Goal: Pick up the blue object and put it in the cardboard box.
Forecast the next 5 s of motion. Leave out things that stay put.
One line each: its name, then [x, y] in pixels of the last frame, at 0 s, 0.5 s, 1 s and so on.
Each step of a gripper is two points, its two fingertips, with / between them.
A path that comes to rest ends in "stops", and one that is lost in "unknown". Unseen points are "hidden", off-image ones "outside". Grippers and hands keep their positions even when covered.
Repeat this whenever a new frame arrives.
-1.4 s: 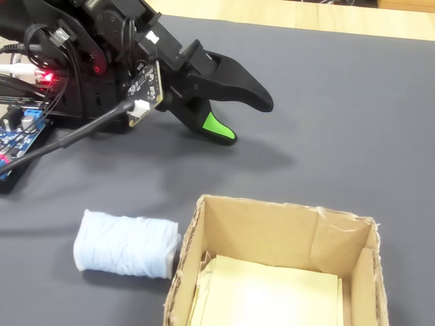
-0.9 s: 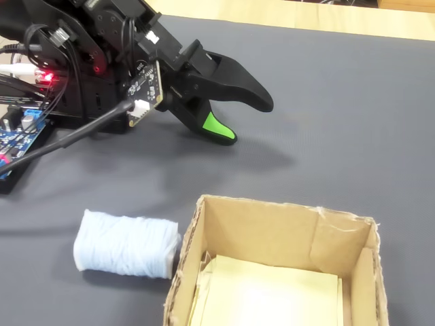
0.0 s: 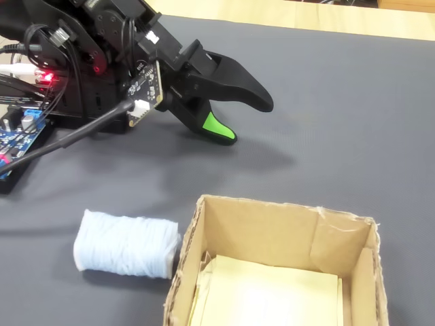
light blue yarn spool: [127, 245] [127, 245] [127, 245] [127, 245] [127, 245] [127, 245] [127, 245] [127, 245] [127, 245] [124, 251] [114, 254]
black robot gripper: [270, 109]/[235, 141] [270, 109]/[235, 141] [270, 109]/[235, 141] [270, 109]/[235, 141] [269, 110]/[235, 141] [256, 121]/[226, 146] [224, 146]/[204, 158] [192, 170]/[183, 170] [159, 218]/[158, 200] [137, 276]/[139, 245] [133, 279]/[134, 256]

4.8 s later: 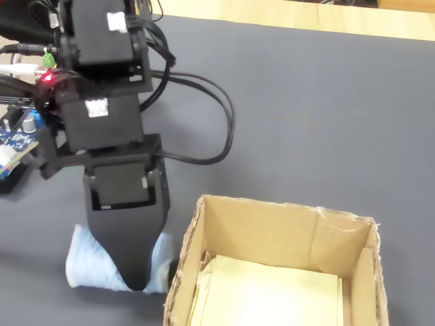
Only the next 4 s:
light blue yarn spool: [119, 260] [107, 245] [134, 206] [252, 161] [260, 281] [304, 277] stops
black robot gripper: [137, 288]/[138, 261] [127, 265]/[129, 249] [162, 208]/[156, 215] [291, 142]/[273, 188] [309, 149]/[275, 189] [322, 116]/[283, 158] [289, 106]/[253, 143] [276, 96]/[241, 133] [271, 97]/[236, 133]

